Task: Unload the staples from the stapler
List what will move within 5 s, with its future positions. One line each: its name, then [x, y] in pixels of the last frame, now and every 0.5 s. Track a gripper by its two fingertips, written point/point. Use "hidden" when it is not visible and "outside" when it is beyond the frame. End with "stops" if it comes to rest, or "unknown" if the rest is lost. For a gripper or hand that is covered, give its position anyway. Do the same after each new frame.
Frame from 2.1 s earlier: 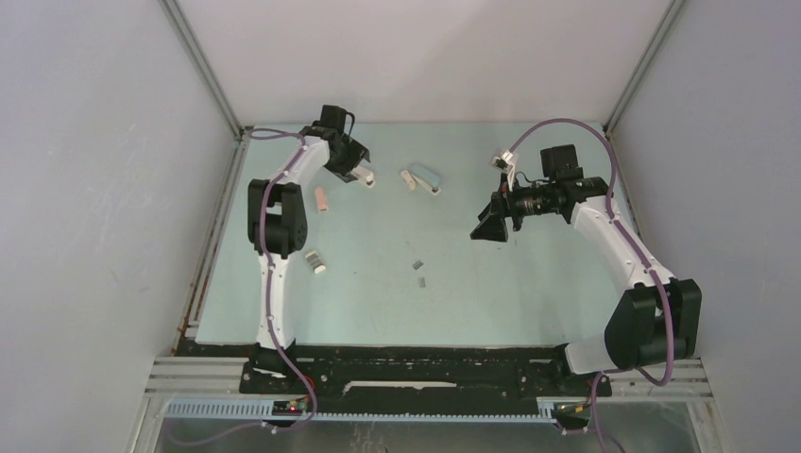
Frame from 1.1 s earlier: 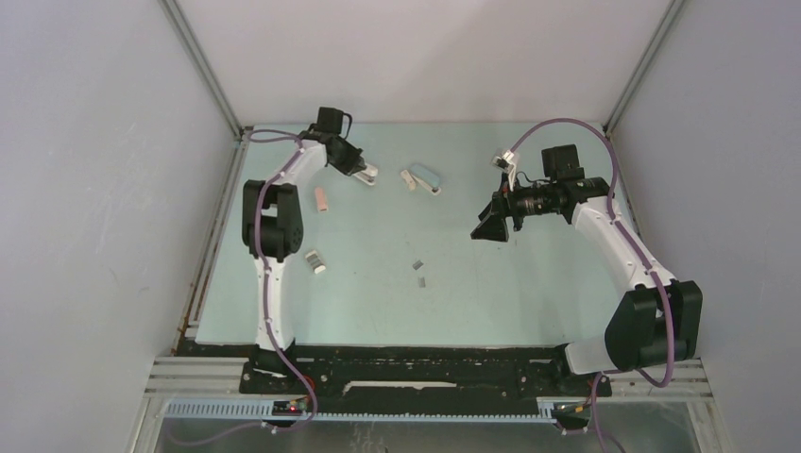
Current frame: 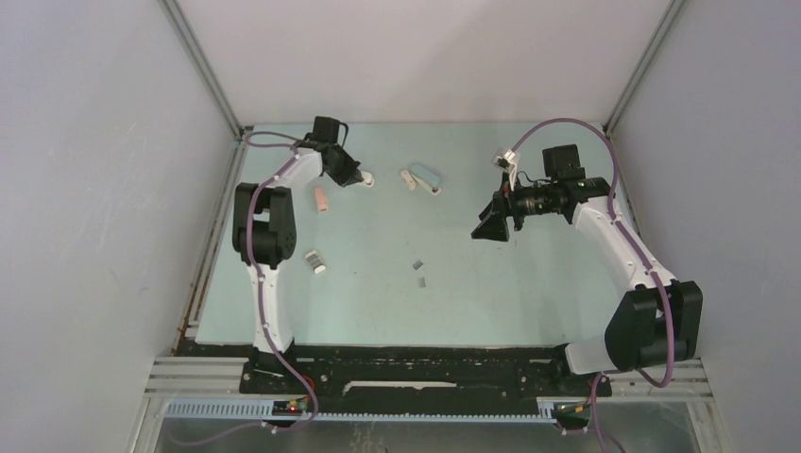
white stapler: [358, 175] [357, 179] [357, 185] [355, 186] [355, 186] [356, 187] [360, 192] [364, 198] stops
robot's left gripper: [362, 180]/[362, 180] [362, 184]/[362, 184] [359, 189]/[360, 188] [341, 179]/[356, 168] [332, 164]/[352, 152] [332, 176]/[351, 166] [340, 175]/[356, 172] [353, 190]/[363, 188] [359, 184]/[369, 183] [360, 185]/[367, 184] [362, 194]/[366, 193]

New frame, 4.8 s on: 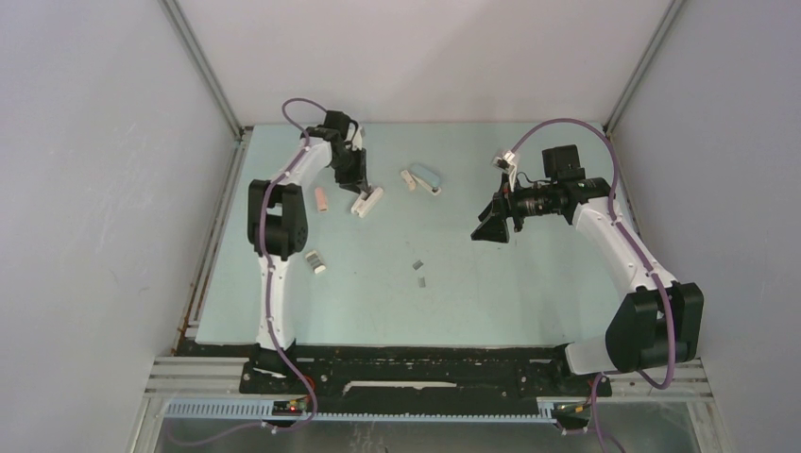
white stapler: [367, 201] [367, 201] [369, 199] [365, 201] [372, 210] [378, 221] [395, 231] [409, 240] [417, 245] [423, 249] [444, 250]
robot's left gripper: [362, 192]/[368, 191] [362, 194]/[366, 193] [364, 193]/[364, 193] [359, 193]/[359, 193] [366, 202]/[366, 202] [366, 220]/[366, 220] [387, 229]/[387, 229] [402, 236]/[402, 236] [408, 237]/[408, 237] [391, 245]/[407, 245] [360, 246]/[387, 253]
robot's right gripper: [471, 236]/[478, 218] [471, 236]/[478, 218] [471, 236]/[478, 219] [466, 240]/[471, 222] [462, 247]/[466, 229] [449, 263]/[450, 232] [432, 248]/[437, 222] [411, 243]/[426, 227] [413, 235]/[419, 231] [421, 235]/[424, 232] [445, 234]/[447, 229]

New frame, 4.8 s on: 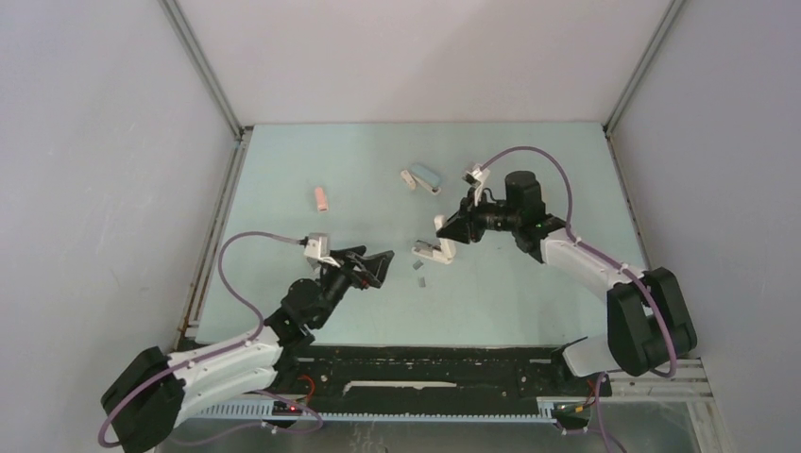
white stapler: [439, 245] [452, 259] [460, 266] [461, 256] [455, 253] [450, 243] [448, 236] [448, 235] [448, 247] [447, 260] [446, 261]
robot's left gripper: [366, 246]/[391, 251] [363, 250]/[389, 262] [366, 254]/[392, 269] [366, 257]/[391, 274] [369, 249]/[386, 261] [380, 252]/[387, 247] [416, 242]/[417, 231] [434, 241]/[432, 225] [433, 244]/[431, 237] [428, 265]/[427, 256] [428, 266]/[427, 257]
robot's right gripper: [438, 231]/[441, 227] [453, 250]/[453, 243] [461, 273]/[458, 264] [472, 269]/[469, 259] [463, 243]/[464, 240] [461, 220]/[463, 221] [459, 215]/[461, 218] [457, 218]/[459, 221] [461, 228]/[463, 233] [461, 250]/[463, 256] [460, 251]/[462, 257]

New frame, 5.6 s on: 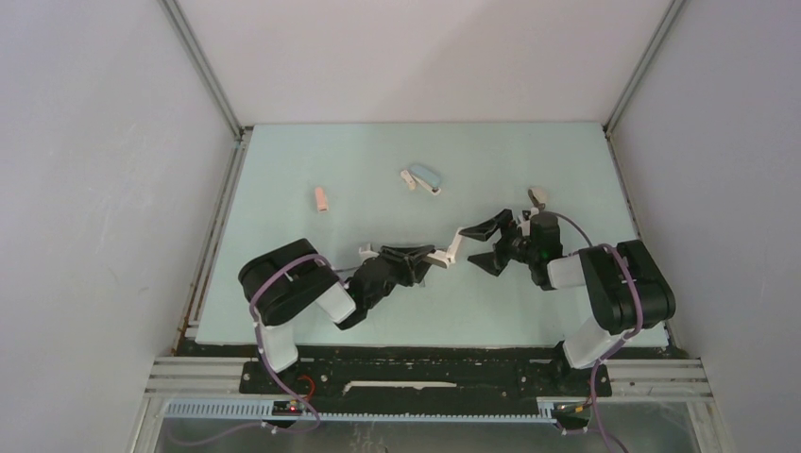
white stapler: [446, 252] [437, 245] [436, 240] [425, 247] [419, 255] [422, 259] [427, 257] [430, 257] [437, 253] [453, 241] [456, 243]
robot's left gripper: [434, 254]/[432, 245] [430, 245]/[428, 236] [430, 241]/[429, 233] [422, 244]/[423, 237] [410, 260]/[414, 257] [421, 259]/[421, 252] [427, 253]/[425, 246] [427, 256]/[425, 244] [418, 265]/[414, 243] [390, 249]/[394, 245] [346, 225]/[368, 235]
robot's right gripper: [463, 231]/[470, 255] [477, 222]/[482, 240] [477, 222]/[480, 230] [473, 224]/[481, 212] [459, 268]/[459, 229] [436, 274]/[433, 245] [425, 258]/[425, 242] [429, 254]/[429, 248] [439, 257]/[439, 249] [453, 244]/[456, 233] [458, 255]/[459, 245]

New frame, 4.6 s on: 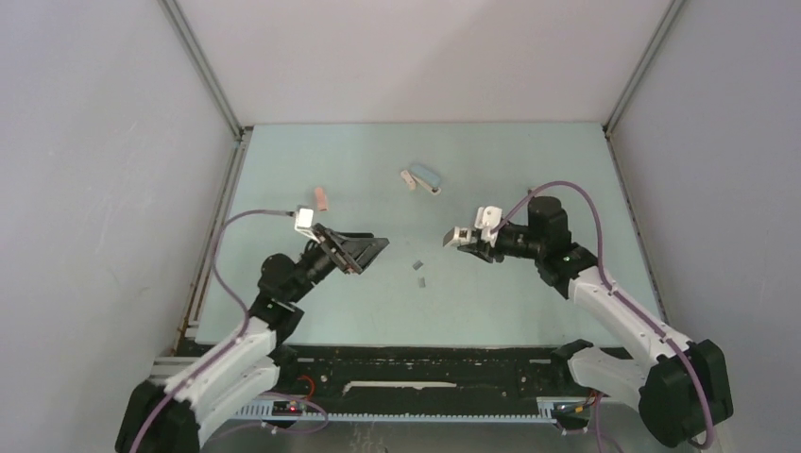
white stapler: [459, 238] [454, 245] [454, 248] [454, 250] [454, 251] [454, 249] [468, 242] [530, 224] [566, 213] [561, 210] hidden
robot's left gripper: [373, 234]/[386, 239] [358, 232]/[381, 243] [404, 245]/[422, 267] [432, 247]/[441, 265] [445, 258]/[448, 268] [442, 257]/[443, 260] [433, 239]/[441, 256] [362, 234]/[384, 250] [350, 243]/[373, 256] [346, 244]/[370, 257] [345, 246]/[367, 259]
robot's right gripper: [458, 245]/[461, 235] [456, 254]/[457, 245] [453, 262]/[453, 255] [454, 263]/[454, 255] [454, 262]/[455, 255] [457, 260]/[458, 253] [462, 253]/[463, 246] [533, 216]/[541, 211] [565, 221]/[573, 218] [555, 217]/[571, 213] [554, 188]/[577, 179]

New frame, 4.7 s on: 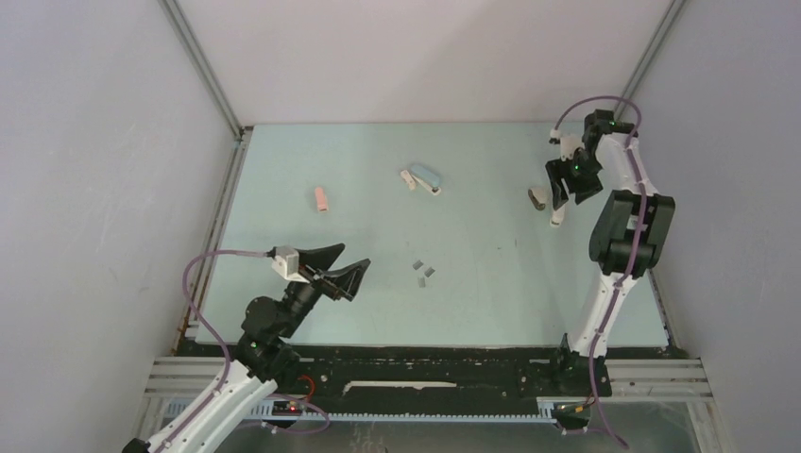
light blue and white stapler: [425, 179] [425, 179] [425, 179] [425, 179] [425, 179] [426, 179] [435, 182] [445, 196] [449, 215] [444, 214] [437, 216]
robot's left gripper: [344, 244]/[367, 258] [346, 249]/[369, 262] [346, 253]/[370, 263] [343, 253]/[368, 261] [342, 252]/[367, 259] [342, 252]/[367, 259] [344, 249]/[368, 258] [355, 245]/[373, 256] [374, 255]/[392, 267] [395, 252]/[413, 265] [408, 234]/[423, 245]
robot's right gripper: [556, 208]/[576, 203] [513, 192]/[533, 176] [463, 172]/[478, 152] [421, 168]/[438, 154] [426, 177]/[441, 167] [429, 178]/[433, 175] [442, 186]/[447, 183] [461, 200]/[467, 197] [465, 215]/[469, 214] [461, 215]/[464, 214] [453, 218]/[454, 217]

